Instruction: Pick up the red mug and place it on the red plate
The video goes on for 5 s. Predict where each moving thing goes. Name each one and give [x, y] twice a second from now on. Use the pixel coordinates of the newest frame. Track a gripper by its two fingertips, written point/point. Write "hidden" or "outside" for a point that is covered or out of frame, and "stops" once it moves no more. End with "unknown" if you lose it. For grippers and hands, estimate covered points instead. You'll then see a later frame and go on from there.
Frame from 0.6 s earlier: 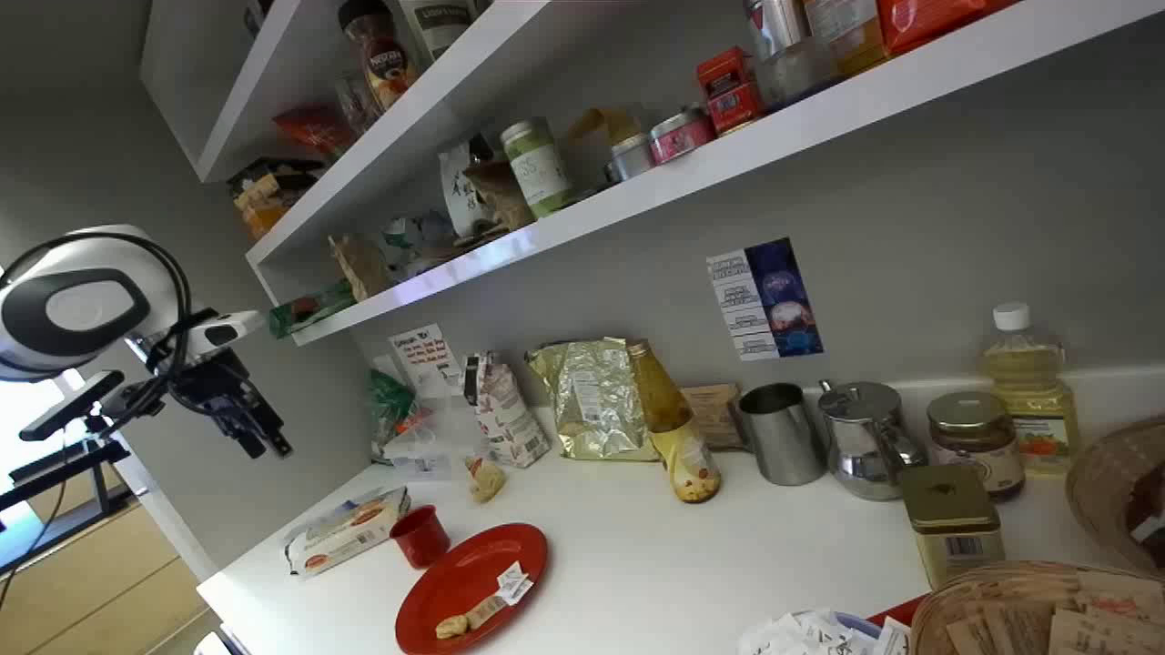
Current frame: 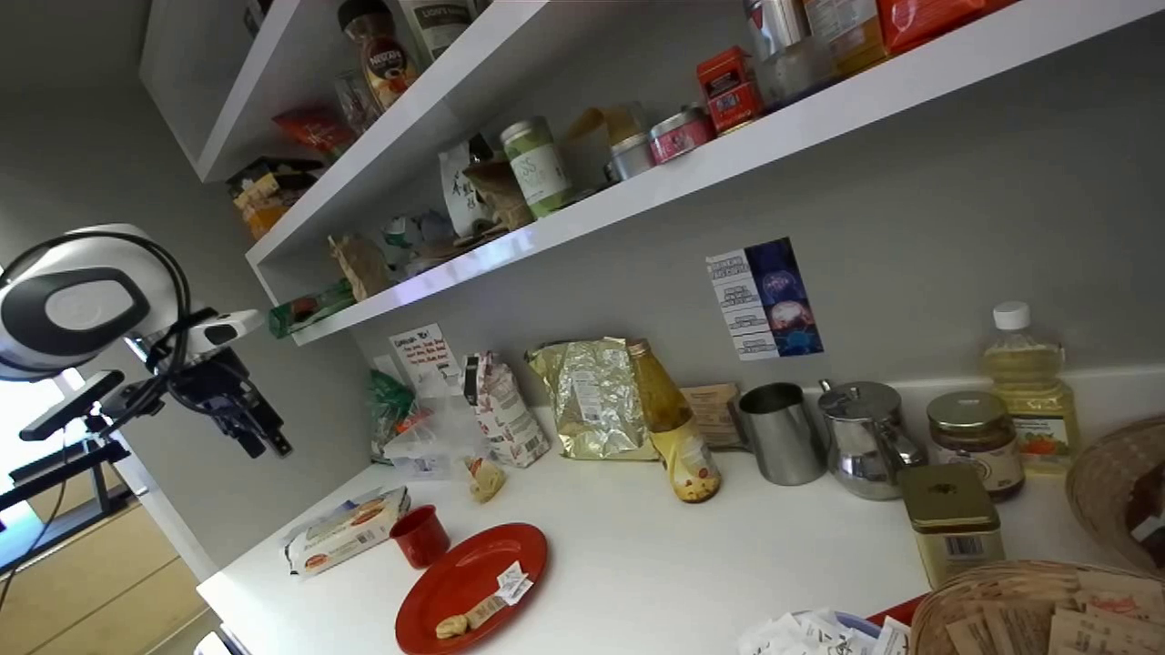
gripper: [288, 456]/[263, 455] [304, 426]/[279, 432] [356, 403]/[328, 411] [383, 430]/[353, 436] [402, 463]/[371, 467] [424, 470]/[394, 473] [442, 481]/[412, 484] [441, 499]/[411, 501] [442, 517]/[412, 518] [443, 524]/[412, 525] [442, 535]/[415, 536]

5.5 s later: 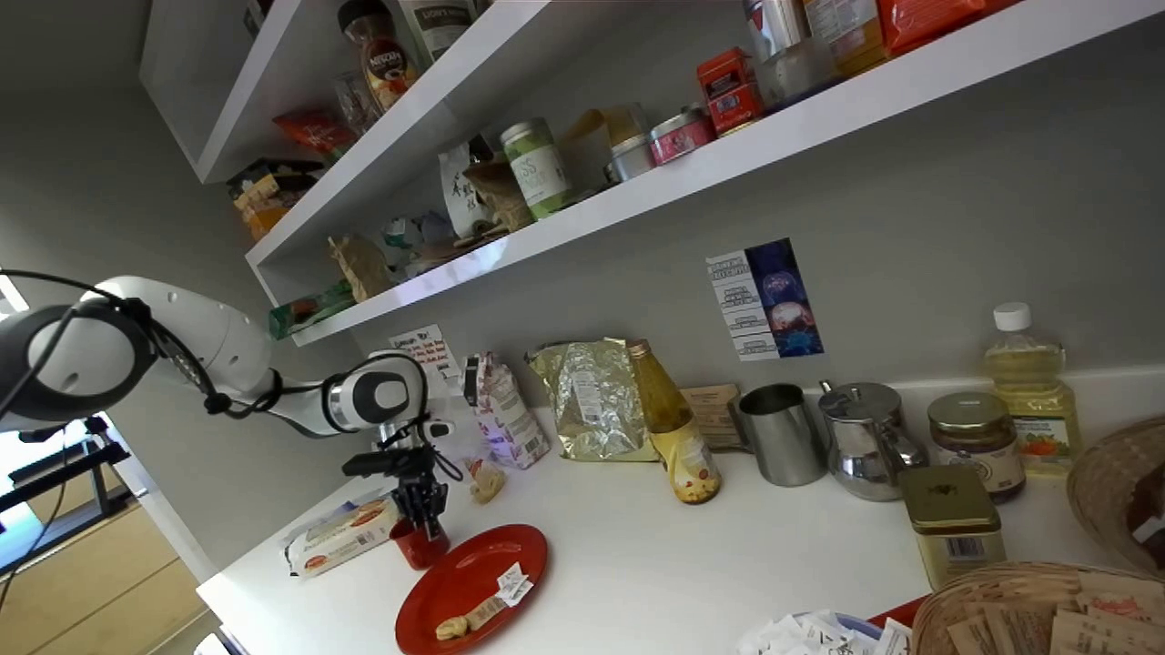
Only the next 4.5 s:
red mug: [420, 539] [419, 533] [417, 491] [416, 470] [420, 498] [424, 525] [423, 548] [424, 563] [436, 571] [447, 568]
gripper: [435, 541]/[424, 541] [431, 535]/[429, 534] [431, 473]/[428, 473] [430, 466]/[428, 466] [437, 494]/[434, 494] [439, 525]/[437, 524] [433, 550]/[431, 549] [434, 565]/[432, 564] [450, 574]/[448, 573] [460, 573]/[452, 569]

